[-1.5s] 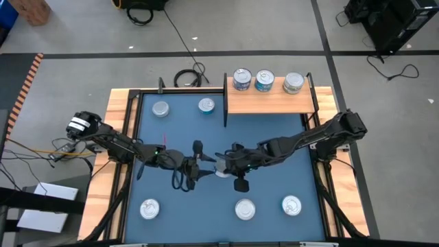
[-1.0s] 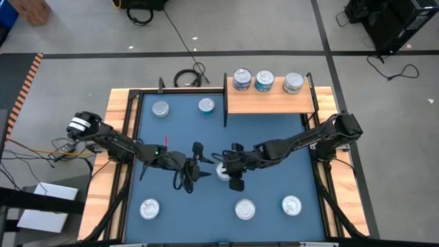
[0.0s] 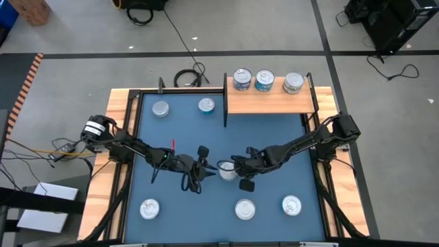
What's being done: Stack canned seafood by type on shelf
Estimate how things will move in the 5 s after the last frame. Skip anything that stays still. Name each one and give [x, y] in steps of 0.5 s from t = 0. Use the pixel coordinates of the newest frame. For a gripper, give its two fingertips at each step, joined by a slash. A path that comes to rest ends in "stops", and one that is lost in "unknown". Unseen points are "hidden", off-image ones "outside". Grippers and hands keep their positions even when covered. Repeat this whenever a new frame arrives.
dark blue labeled can: [228, 172] [226, 170] [224, 168] [222, 167] [218, 165] [220, 169] [226, 167] [229, 165] stops
robot's left gripper: [217, 169]/[216, 173] [216, 174]/[215, 176] [220, 174]/[218, 178] [220, 174]/[220, 174] [219, 172]/[219, 173] [221, 174]/[221, 174] [227, 169]/[227, 169] [229, 168]/[229, 168] [229, 170]/[229, 170] [229, 165]/[228, 170] [219, 158]/[219, 164]
robot's right gripper: [240, 172]/[240, 172] [232, 174]/[232, 174] [231, 174]/[231, 174] [231, 174]/[231, 174] [235, 182]/[235, 177] [235, 176]/[237, 166] [230, 177]/[232, 164] [232, 175]/[232, 163] [231, 172]/[231, 163] stops

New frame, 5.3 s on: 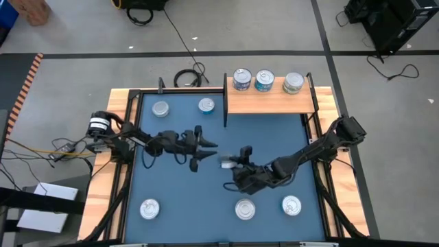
dark blue labeled can: [228, 162] [231, 138] [233, 113] [236, 99] [238, 100] [241, 99] hidden hidden hidden [239, 104] [239, 104]
robot's right gripper: [229, 165]/[230, 158] [228, 142]/[228, 136] [232, 116]/[232, 110] [236, 103]/[238, 96] [239, 103]/[242, 96] [239, 104]/[242, 95] [236, 107]/[238, 103] [245, 97]/[245, 97] [243, 100]/[243, 100] [240, 100]/[240, 99] [232, 107]/[232, 107]

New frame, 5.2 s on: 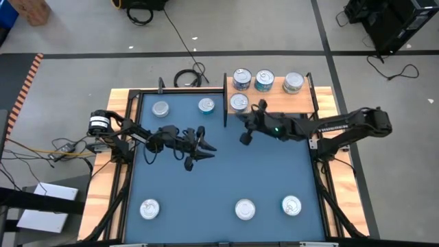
robot's left gripper: [216, 151]/[215, 156] [211, 163]/[210, 164] [192, 144]/[192, 144] [174, 120]/[174, 120] [167, 113]/[169, 116] [161, 111]/[164, 116] [162, 112]/[164, 114] [164, 115]/[164, 115] [168, 124]/[168, 124] [174, 136]/[174, 136] [186, 150]/[186, 150]
robot's right gripper: [235, 116]/[235, 116] [233, 148]/[233, 147] [235, 167]/[235, 166] stops

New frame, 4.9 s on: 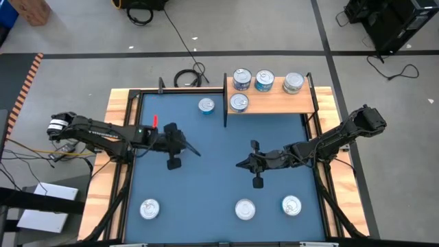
silver can: hidden [178, 145] [181, 148] [183, 150] [184, 150] [191, 154] [199, 157] stops
robot's left gripper: [186, 148]/[186, 148] [171, 137]/[171, 137] [172, 137]/[172, 137] [180, 140]/[180, 140] [186, 150]/[186, 150] [194, 154]/[194, 154] [206, 157]/[206, 157] [207, 154]/[207, 154] [200, 159]/[200, 159] [202, 161]/[202, 161] [212, 161]/[212, 162]
robot's right gripper: [236, 166]/[236, 166] [236, 166]/[236, 166] [237, 166]/[237, 166] [237, 166]/[237, 166] [237, 166]/[237, 166] [238, 167]/[238, 166] [237, 166]/[237, 165] [231, 159]/[231, 159] [225, 161]/[225, 161] stops

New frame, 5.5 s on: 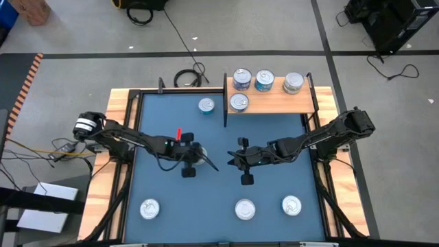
silver can: [198, 156] [197, 155] [196, 153] [193, 151] [192, 149] [195, 149] [195, 150] [197, 150] [201, 152] [214, 162] [221, 169]
robot's left gripper: [199, 155]/[199, 155] [196, 147]/[196, 147] [192, 145]/[192, 145] [189, 148]/[189, 148] [185, 145]/[185, 145] [192, 147]/[192, 147] [190, 142]/[190, 142] [193, 146]/[193, 146] [200, 150]/[200, 150] [214, 159]/[214, 159] [222, 168]/[222, 168]
robot's right gripper: [228, 164]/[228, 164] [229, 164]/[229, 164] [230, 164]/[230, 164] [230, 164]/[230, 164] [230, 164]/[230, 164] [230, 164]/[230, 164] [230, 164]/[230, 164] [230, 164]/[230, 164] [230, 164]/[230, 164] [232, 170]/[232, 170] [235, 177]/[235, 175]

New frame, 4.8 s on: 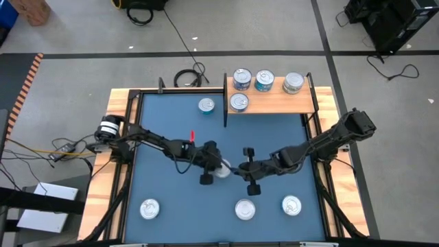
silver can: [222, 169] [221, 170] [221, 170] [221, 170] [220, 169] [219, 169] [219, 167] [220, 167] [226, 161] stops
robot's left gripper: [220, 168]/[220, 168] [219, 168]/[219, 168] [210, 160]/[210, 160] [211, 154]/[211, 154] stops
robot's right gripper: [235, 174]/[235, 174] [233, 178]/[233, 172] [227, 176]/[226, 170] [227, 183]/[224, 178] [226, 178]/[224, 175] [225, 176]/[225, 176] [221, 171]/[221, 171] [220, 169]/[220, 169] [221, 170]/[221, 170] [231, 172]/[230, 167] [233, 169]/[231, 166]

